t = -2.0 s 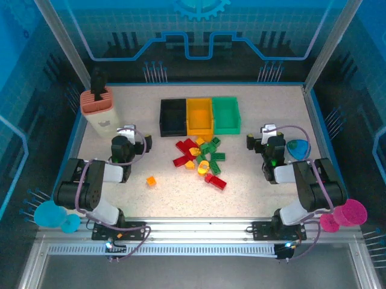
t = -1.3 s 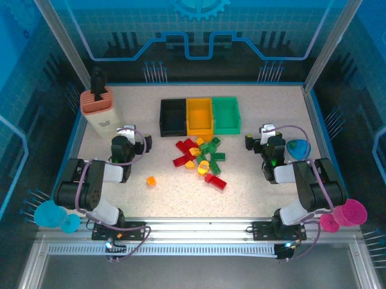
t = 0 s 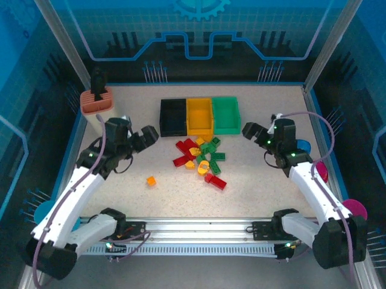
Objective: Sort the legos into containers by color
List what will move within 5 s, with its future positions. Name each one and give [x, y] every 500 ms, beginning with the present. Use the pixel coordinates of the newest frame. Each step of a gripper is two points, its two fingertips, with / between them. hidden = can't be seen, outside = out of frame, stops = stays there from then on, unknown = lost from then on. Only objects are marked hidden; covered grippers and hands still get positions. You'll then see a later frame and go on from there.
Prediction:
small yellow square brick: [151, 181] [151, 181] [151, 181] [151, 181] hidden hidden hidden hidden hidden hidden [198, 114]
robot's left gripper: [136, 145]/[154, 134] [155, 173]/[173, 171] [143, 177]/[164, 172] [144, 179]/[162, 173] [146, 183]/[157, 179] [149, 181]/[151, 181] [157, 164]/[162, 163] [187, 124]/[192, 123] [199, 117]/[204, 117] [194, 113]/[210, 112] [168, 131]/[185, 130]
robot's right gripper: [247, 128]/[264, 136] [221, 159]/[238, 159] [212, 178]/[227, 174] [215, 175]/[229, 172] [218, 178]/[232, 175] [221, 179]/[235, 177] [223, 176]/[237, 174] [234, 176]/[248, 175] [238, 179]/[252, 178] [237, 182]/[252, 181] [229, 180]/[245, 177]

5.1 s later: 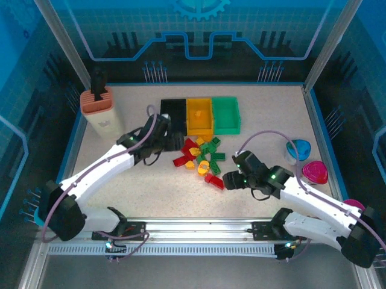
yellow oval printed brick: [203, 167] [203, 167] [203, 167] [203, 169] hidden hidden hidden hidden [199, 119] hidden [199, 119]
long green brick: [215, 167] hidden [216, 168] [217, 169] [223, 168] [229, 167] stops
robot's left gripper: [164, 141]/[180, 140] [148, 173]/[164, 170] [145, 182]/[160, 179] [142, 183]/[157, 180] [141, 183]/[156, 180] [142, 182]/[157, 179] [149, 183]/[164, 182] [153, 188]/[168, 189] [154, 190]/[169, 190] [156, 190]/[171, 190] [171, 176]/[188, 177]
robot's right gripper: [227, 179]/[242, 175] [208, 168]/[221, 164] [200, 170]/[212, 166] [197, 171]/[209, 168] [198, 172]/[209, 169] [199, 165]/[209, 163] [196, 128]/[206, 127] [197, 120]/[207, 119] [189, 113]/[206, 112] [193, 120]/[209, 118] [205, 146]/[224, 143]

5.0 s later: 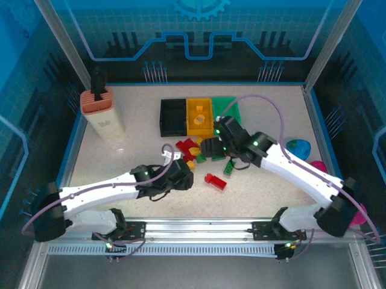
small yellow brick: [189, 165] hidden hidden hidden hidden hidden hidden [203, 125] stops
robot's left gripper: [171, 176]/[188, 177] [181, 169]/[197, 171] [182, 166]/[198, 167] [187, 163]/[200, 164] [188, 165]/[196, 166] [193, 147]/[201, 148] [192, 121]/[199, 121] [188, 114]/[204, 114] [177, 119]/[195, 120] [156, 156]/[173, 157] [146, 171]/[162, 171]
robot's right gripper: [206, 147]/[225, 144] [223, 164]/[242, 162] [225, 163]/[243, 162] [227, 163]/[244, 162] [229, 162]/[244, 162] [231, 163]/[244, 163] [234, 165]/[248, 165] [234, 171]/[250, 171] [227, 183]/[242, 178] [215, 187]/[228, 179] [211, 187]/[222, 179]

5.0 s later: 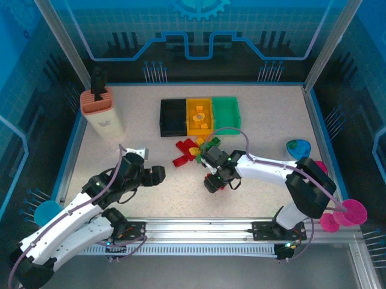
long red brick: [217, 183] [214, 184] hidden hidden hidden [173, 115] stops
robot's left gripper: [146, 171]/[162, 171] [145, 172]/[161, 171] [144, 173]/[160, 172] [145, 178]/[161, 177] [145, 180]/[161, 179] [146, 181]/[162, 180] [163, 171]/[181, 172] [170, 160]/[187, 162] [174, 161]/[190, 162] [178, 162]/[185, 164] [175, 155]/[181, 156]
robot's right gripper: [211, 187]/[222, 179] [212, 186]/[217, 182] [191, 158]/[196, 154] [173, 129]/[178, 126] [167, 117]/[174, 115] [167, 110]/[185, 104] [191, 147]/[207, 139] [210, 166]/[225, 159] [224, 166]/[239, 162] [224, 168]/[239, 164] [225, 169]/[240, 166]

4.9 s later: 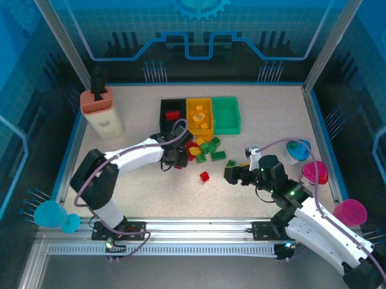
long red brick: [179, 162] hidden [176, 118] [177, 118] [177, 118] [177, 118] [177, 118] [177, 118] hidden hidden hidden
robot's left gripper: [177, 161]/[183, 162] [169, 124]/[175, 124] [170, 115]/[180, 115] [159, 109]/[176, 107] [157, 140]/[173, 140] [146, 161]/[162, 160] [142, 165]/[158, 164] [140, 167]/[157, 167] [138, 170]/[154, 169] [138, 172]/[154, 171] [137, 173]/[152, 172]
robot's right gripper: [225, 169]/[240, 165] [228, 171]/[242, 168] [230, 174]/[245, 172] [226, 180]/[241, 176] [210, 184]/[227, 176] [201, 181]/[216, 173] [200, 177]/[207, 173] [188, 165]/[194, 162] [171, 134]/[176, 131] [169, 122]/[174, 120] [165, 123]/[179, 119]

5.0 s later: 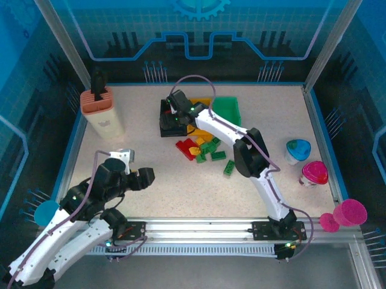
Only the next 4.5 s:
small red brick: [191, 156] [191, 156] [191, 156] hidden hidden hidden hidden hidden hidden [178, 126]
robot's left gripper: [137, 173]/[152, 172] [148, 172]/[163, 171] [168, 165]/[183, 165] [180, 158]/[193, 160] [184, 152]/[197, 155] [187, 158]/[197, 161] [185, 158]/[193, 160] [175, 136]/[182, 137] [169, 120]/[176, 120] [166, 122]/[180, 121]
robot's right gripper: [165, 123]/[179, 119] [178, 118]/[194, 114] [210, 141]/[225, 139] [222, 150]/[237, 149] [231, 155]/[245, 155] [231, 157]/[245, 157] [233, 158]/[247, 158] [233, 160]/[248, 160] [236, 163]/[250, 163] [237, 164]/[251, 164]

